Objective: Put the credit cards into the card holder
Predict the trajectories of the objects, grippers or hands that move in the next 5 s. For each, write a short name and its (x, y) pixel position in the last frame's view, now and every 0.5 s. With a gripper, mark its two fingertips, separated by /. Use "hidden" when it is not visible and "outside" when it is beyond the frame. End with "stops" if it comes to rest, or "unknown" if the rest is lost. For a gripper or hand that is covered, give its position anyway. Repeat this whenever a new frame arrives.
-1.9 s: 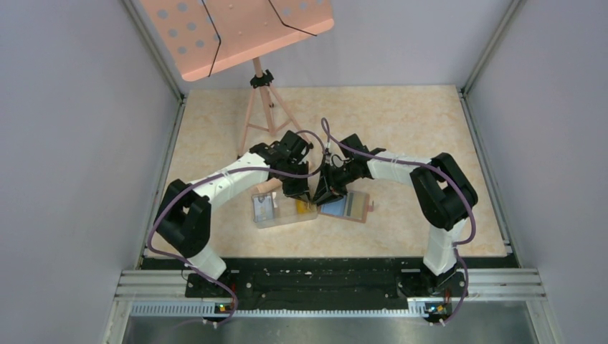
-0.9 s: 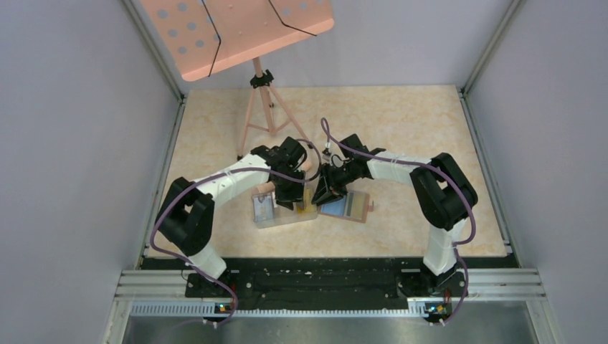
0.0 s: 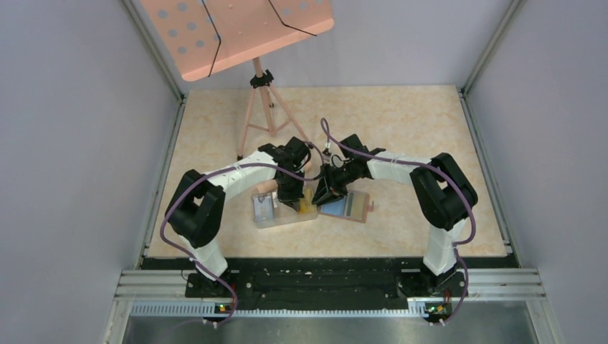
robot's left gripper: (299, 209)/(299, 209) (299, 208)/(299, 208) (301, 207)/(302, 206) (301, 207)/(303, 207) (300, 208)/(301, 208) (300, 209)/(301, 210) (302, 208)/(302, 208) (304, 206)/(304, 206) (304, 206)/(310, 204) (303, 202)/(313, 201) (298, 203)/(304, 203)

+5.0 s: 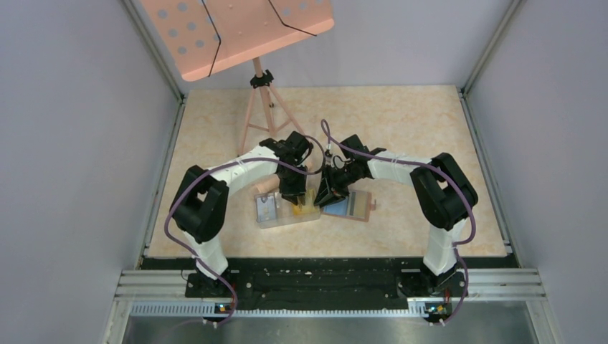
yellow credit card: (303, 202) (303, 202) (304, 202) (305, 202) (304, 202) (303, 202) (304, 201) (305, 200) (308, 185) (321, 172) (331, 172)
robot's left gripper: (297, 203)/(303, 203) (295, 202)/(304, 201) (289, 201)/(298, 199) (288, 204)/(296, 200) (290, 206)/(297, 203) (295, 206)/(295, 206) (298, 199)/(298, 199) (302, 202)/(302, 202) (300, 184)/(300, 184) (322, 176)/(322, 176) (330, 175)/(330, 175)
robot's right gripper: (314, 205)/(318, 206) (314, 205)/(319, 206) (317, 201)/(320, 202) (308, 196)/(308, 196) (310, 203)/(310, 203) (310, 203)/(310, 203) (310, 203)/(310, 203) (310, 203)/(310, 203) (316, 194)/(321, 193) (329, 186)/(334, 188) (333, 176)/(333, 176)

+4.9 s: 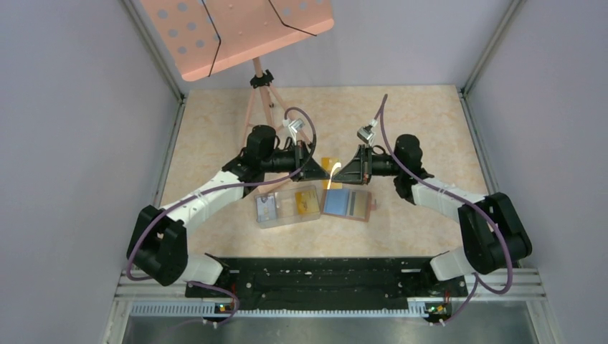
yellow credit card: (331, 173) (336, 169) (347, 177) (358, 185) (367, 192) (368, 197) (366, 201) stops
brown card holder: (347, 203) (347, 203) (347, 203) (347, 203) (349, 205) (358, 210) (356, 210) (355, 210) (356, 211) stops
yellow credit card: (306, 202) (306, 202) (306, 202) (306, 202) (307, 204) (310, 209) stops
robot's left gripper: (330, 176)/(330, 176) (331, 178)/(334, 176) (334, 172)/(343, 171) (322, 186)/(333, 186) (329, 193)/(338, 192) (336, 200)/(343, 198) (334, 203)/(338, 201) (336, 203)/(336, 203) (337, 204)/(337, 204) (343, 203)/(343, 203) (343, 203)/(343, 203)
robot's right gripper: (332, 177)/(332, 178) (337, 174)/(337, 174) (365, 183)/(365, 183) (368, 192)/(368, 192) (368, 195)/(368, 195) (368, 202)/(368, 202) (367, 208)/(367, 208) (364, 209)/(364, 209) (364, 209)/(364, 209) (369, 206)/(369, 206) (366, 210)/(366, 210)

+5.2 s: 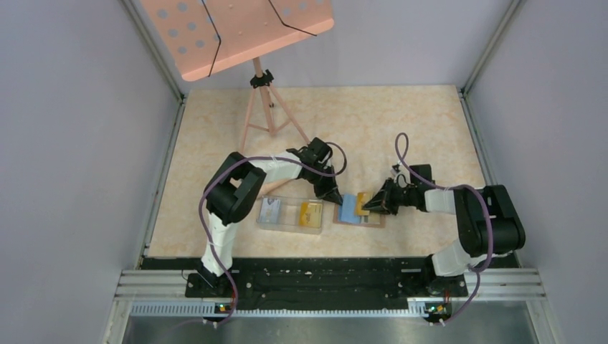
yellow credit card: (363, 203) (358, 189) (361, 200) stops
robot's right gripper: (363, 208)/(363, 208) (358, 194)/(358, 194) (361, 207)/(361, 207) (359, 210)/(359, 210) (355, 204)/(355, 205) (353, 203)/(361, 206) (356, 201)/(368, 204) (357, 202)/(366, 204) (360, 204)/(360, 204) stops

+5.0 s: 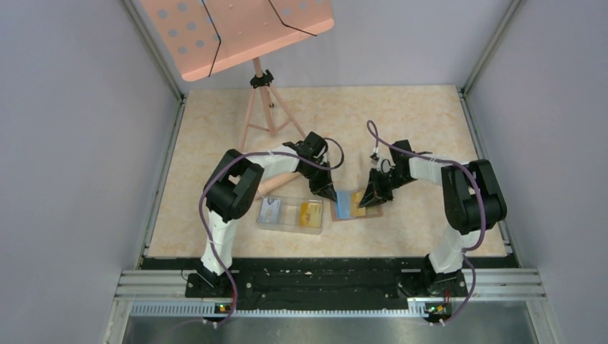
yellow credit card: (358, 203) (356, 203) (356, 203) (356, 203) (356, 203) (353, 206) (350, 206) (345, 206) stops
robot's left gripper: (337, 199)/(337, 199) (336, 200)/(336, 200) (336, 200)/(336, 200) (336, 198)/(336, 198) (335, 198)/(335, 198) (335, 198)/(335, 198) (335, 198)/(335, 198) (335, 198)/(335, 198) (329, 191)/(335, 190) (303, 168)/(313, 166) (261, 184)/(270, 179)
robot's right gripper: (360, 207)/(360, 207) (357, 207)/(357, 207) (359, 205)/(359, 206) (359, 205)/(359, 205) (358, 206)/(358, 206) (353, 209)/(357, 211) (356, 206)/(366, 208) (345, 206)/(351, 208) (345, 206)/(351, 209) (342, 200)/(353, 202) (316, 189)/(318, 189)

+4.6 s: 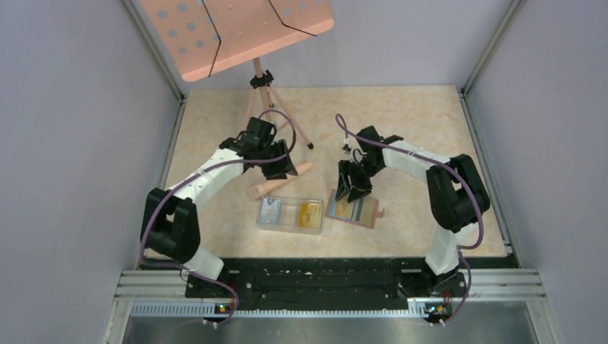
clear plastic tray: (291, 214) (291, 214) (290, 215) (296, 212) (301, 211) stops
grey credit card: (270, 210) (270, 210) (270, 211) (275, 210) (279, 209) stops
yellow credit card: (311, 214) (311, 214) (310, 215) (315, 211) (320, 209) (322, 208) stops
robot's left gripper: (287, 177)/(297, 173) (258, 189)/(267, 184) (254, 214)/(263, 209) (261, 220)/(265, 217) (270, 221)/(274, 218) (272, 221)/(277, 217) (270, 213)/(276, 209) (271, 209)/(274, 207) stops
robot's right gripper: (337, 200)/(347, 201) (309, 190)/(309, 190) (289, 218)/(289, 218) (295, 217)/(295, 217) (308, 214)/(308, 214) (306, 209)/(309, 207) (294, 207)/(300, 206) (291, 211)/(295, 210) (290, 211)/(290, 211) (287, 210)/(287, 210) (291, 211)/(293, 211)

